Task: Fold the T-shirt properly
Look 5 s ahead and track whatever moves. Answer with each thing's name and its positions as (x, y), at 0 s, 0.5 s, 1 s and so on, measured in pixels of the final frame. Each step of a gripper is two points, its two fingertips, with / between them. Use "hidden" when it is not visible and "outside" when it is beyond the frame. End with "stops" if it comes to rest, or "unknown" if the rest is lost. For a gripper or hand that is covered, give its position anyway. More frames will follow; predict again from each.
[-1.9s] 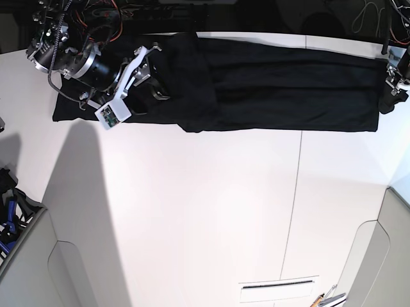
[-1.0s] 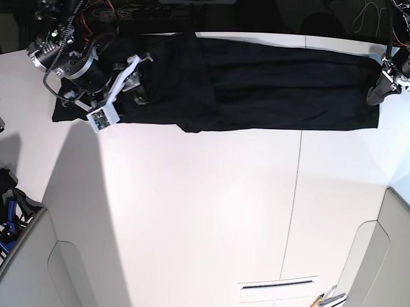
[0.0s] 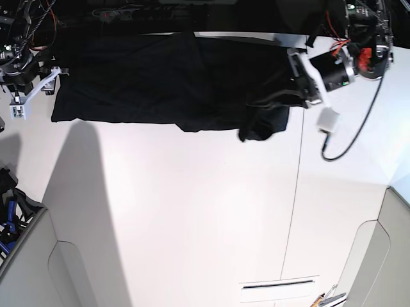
black T-shirt: (177, 82) (169, 80) stops
robot's left gripper: (259, 104)/(257, 101) (205, 93)/(204, 90) (206, 96)/(199, 84) (206, 97)/(199, 85) stops
robot's right gripper: (53, 95)/(35, 95) (58, 95)/(39, 95) (57, 96)/(39, 96) (57, 98)/(39, 97) (59, 88)/(36, 87) (52, 99)/(28, 100) (54, 114)/(35, 112) (57, 114)/(40, 112) (61, 104)/(43, 103) (70, 92)/(54, 88) (79, 90)/(64, 85)

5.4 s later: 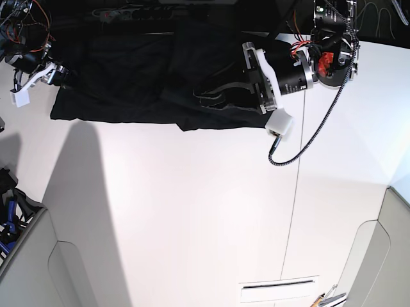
black T-shirt: (168, 78) (173, 80) (180, 82) (208, 81) (242, 79) (249, 79) stops
robot's left gripper: (207, 100)/(200, 87) (241, 115)/(232, 104) (303, 90)/(303, 90) (302, 84)/(301, 84) stops
robot's right gripper: (79, 90)/(69, 86) (73, 98)/(72, 97) (81, 105)/(81, 105) (155, 111)/(154, 111) (255, 101)/(253, 102) (285, 86)/(283, 87) (291, 95)/(290, 96) (317, 86)/(304, 100) (332, 71)/(322, 87) (309, 125)/(296, 143) (219, 164)/(218, 165)

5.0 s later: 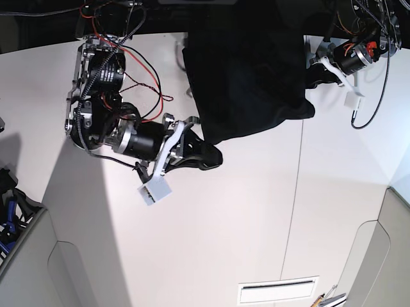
robot's left gripper: (301, 85)/(301, 85) (300, 88)/(300, 88) (327, 97)/(322, 95) (291, 76)/(284, 69) (258, 61)/(251, 52) (261, 71)/(249, 58) (254, 65)/(250, 61) (262, 51)/(261, 50) (280, 57)/(279, 55) (309, 60)/(307, 58) (316, 53)/(306, 42)
robot's right gripper: (219, 164)/(218, 165) (269, 109)/(269, 109) (252, 124)/(252, 124) (246, 127)/(246, 127) stops

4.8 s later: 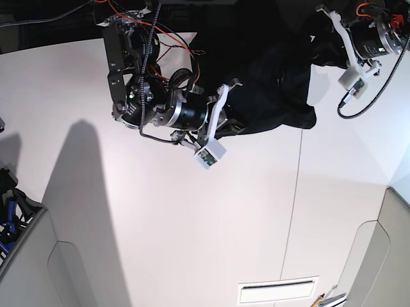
black T-shirt: (252, 77) (252, 77) (252, 77) (246, 82) (205, 130) (103, 152) (79, 148) (72, 134) (65, 122) stops
robot's left gripper: (310, 58)/(304, 52) (317, 54)/(307, 43) (316, 58)/(306, 48) (316, 60)/(305, 50) (316, 62)/(305, 52) (316, 64)/(305, 54) (315, 66)/(305, 55) (315, 67)/(304, 57) (315, 68)/(304, 57) (320, 65)/(309, 55) (327, 8)/outside
robot's right gripper: (246, 127)/(246, 127) (261, 131)/(261, 131) (280, 70)/(280, 70) (260, 69)/(260, 69) (213, 127)/(213, 127) (113, 145)/(113, 145) (88, 138)/(88, 138) (52, 177)/(52, 176) (55, 129)/(55, 129) (54, 50)/(54, 50) outside

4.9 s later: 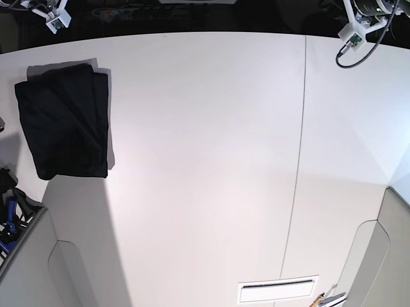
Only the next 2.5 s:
robot's left gripper: (326, 17)/(315, 8) outside outside outside outside (271, 5)/(261, 1)

